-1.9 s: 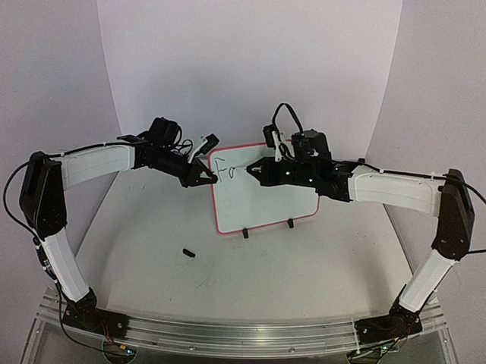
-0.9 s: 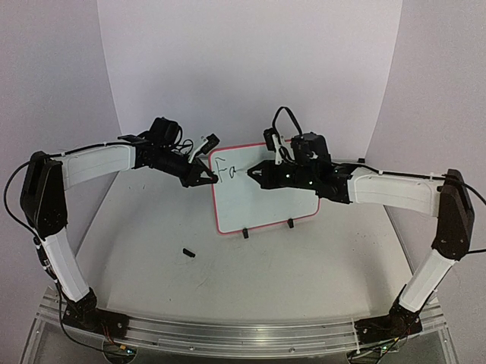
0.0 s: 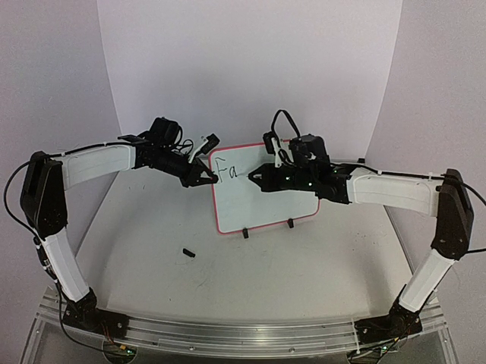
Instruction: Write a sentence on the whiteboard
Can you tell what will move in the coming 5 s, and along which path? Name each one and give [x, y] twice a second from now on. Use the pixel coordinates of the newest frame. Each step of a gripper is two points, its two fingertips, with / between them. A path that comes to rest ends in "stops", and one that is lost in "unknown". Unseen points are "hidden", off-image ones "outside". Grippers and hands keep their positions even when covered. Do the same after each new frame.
white marker pen: [250, 176] [253, 172] [256, 167] [256, 168] [257, 174] [257, 169] [257, 165] [257, 166] stops
right gripper: [248, 177]/[249, 174] [251, 175]/[252, 171] [255, 168]/[256, 165] [255, 170]/[256, 166] [256, 176]/[257, 172] [256, 171]/[257, 167] [255, 167]/[256, 163] [256, 167]/[257, 163] stops

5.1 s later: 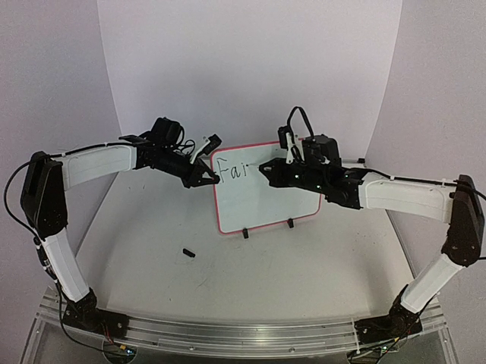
white marker pen: [260, 168] [264, 165] [265, 162] [263, 160] [263, 163] [263, 170] [264, 174] [267, 165] [268, 158] [270, 164] [271, 170]
right gripper: [259, 169]/[260, 165] [263, 167]/[264, 163] [264, 164]/[265, 161] [262, 163]/[263, 159] [262, 166]/[263, 162] [262, 173]/[263, 169] [263, 176]/[264, 173] [266, 166]/[267, 162] [267, 160]/[268, 156] [268, 166]/[269, 162] [270, 172]/[271, 169]

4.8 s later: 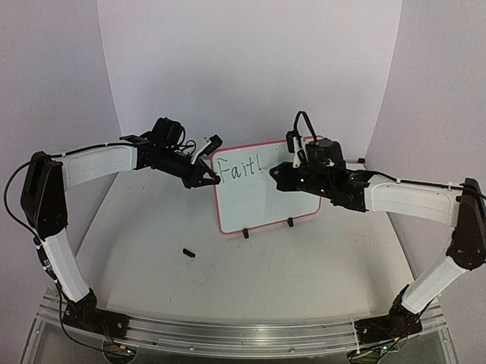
white marker pen: [270, 171] [271, 169] [271, 166] [273, 165] [274, 168] [275, 169] [281, 169] [287, 166] [289, 162] stops
right gripper: [270, 174]/[270, 170] [270, 171]/[271, 167] [271, 168]/[271, 164] [272, 167]/[272, 164] [273, 170]/[274, 166] [274, 172]/[275, 168] [280, 171]/[281, 167] [286, 168]/[287, 165] [287, 164]/[288, 160] stops

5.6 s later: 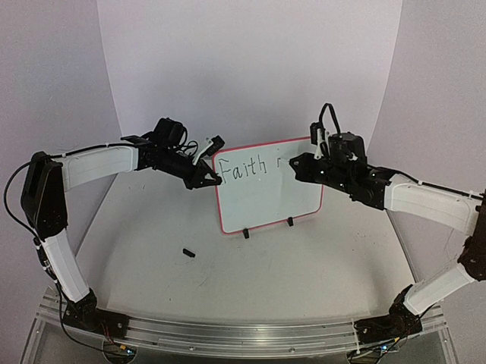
white marker pen: [291, 162] [289, 161] [288, 160] [290, 162] [292, 165] [291, 165] [292, 160] [294, 160] [295, 165] [301, 169] [283, 188]
right gripper: [289, 163]/[290, 159] [287, 162]/[288, 158] [286, 162]/[287, 158] [288, 164]/[289, 160] [291, 167]/[291, 163] [289, 167]/[290, 163] [291, 163]/[291, 159] [293, 163]/[294, 159] [294, 168]/[294, 164] [300, 170]/[301, 167] [281, 190]/[282, 186]

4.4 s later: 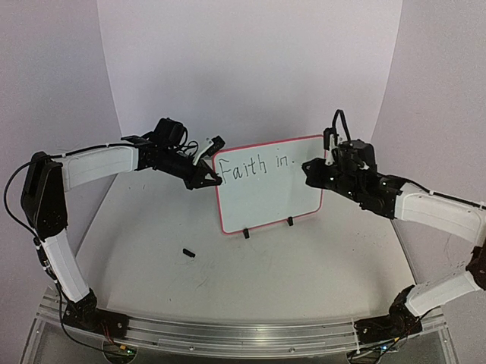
white marker pen: [304, 166] [286, 186] [259, 195] [238, 201] [235, 202] [233, 201] [235, 202] [237, 198] [235, 196] [235, 201] [236, 207]
right gripper: [302, 168]/[303, 164] [284, 188]/[285, 184] [257, 197]/[258, 193] [235, 204]/[236, 200] [233, 204]/[234, 200] [231, 204]/[232, 200] [234, 204]/[235, 200] [235, 200]/[236, 197] [234, 198]/[235, 194] [234, 203]/[234, 200] [235, 209]/[235, 205]

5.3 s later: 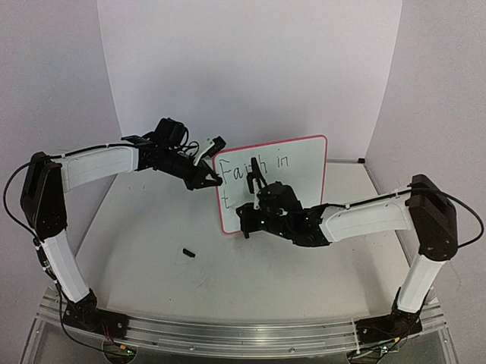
white marker pen: [237, 209] [240, 200] [240, 202] [239, 205] [239, 204] [241, 202] [241, 201] [239, 200] [240, 199] [245, 198] [248, 202]
right gripper: [235, 212]/[236, 208] [239, 202]/[240, 198] [238, 204]/[239, 201] [238, 207]/[239, 203] [238, 206]/[239, 203] [239, 204]/[240, 201] [239, 203]/[240, 199] [238, 202]/[239, 198] [239, 201]/[239, 197] [244, 200]/[245, 196] [246, 205]/[247, 201]

